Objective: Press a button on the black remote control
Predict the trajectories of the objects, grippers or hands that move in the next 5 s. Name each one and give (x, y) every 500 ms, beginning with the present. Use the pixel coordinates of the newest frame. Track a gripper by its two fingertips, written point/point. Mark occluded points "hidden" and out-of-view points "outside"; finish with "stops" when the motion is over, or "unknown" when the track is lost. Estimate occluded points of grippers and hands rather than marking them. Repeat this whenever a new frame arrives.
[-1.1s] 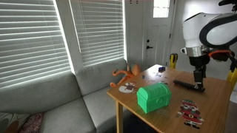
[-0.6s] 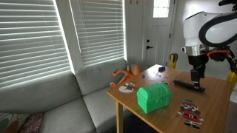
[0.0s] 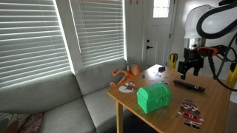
gripper: (195, 76)/(184, 79) (192, 74)/(177, 74) (191, 74)/(175, 73) (191, 75)/(175, 72) (186, 76)/(179, 75) (181, 78)/(181, 78) (181, 80)/(181, 80) stops

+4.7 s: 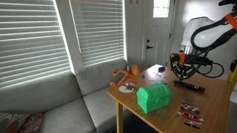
gripper: (181, 80)/(181, 80) (181, 81)/(181, 81) (181, 81)/(181, 81) (181, 81)/(181, 81) (181, 81)/(181, 81) (181, 81)/(181, 81) (181, 80)/(179, 79) (187, 76)/(176, 74) (199, 68)/(182, 69) (202, 61)/(188, 65) (200, 57)/(190, 62)

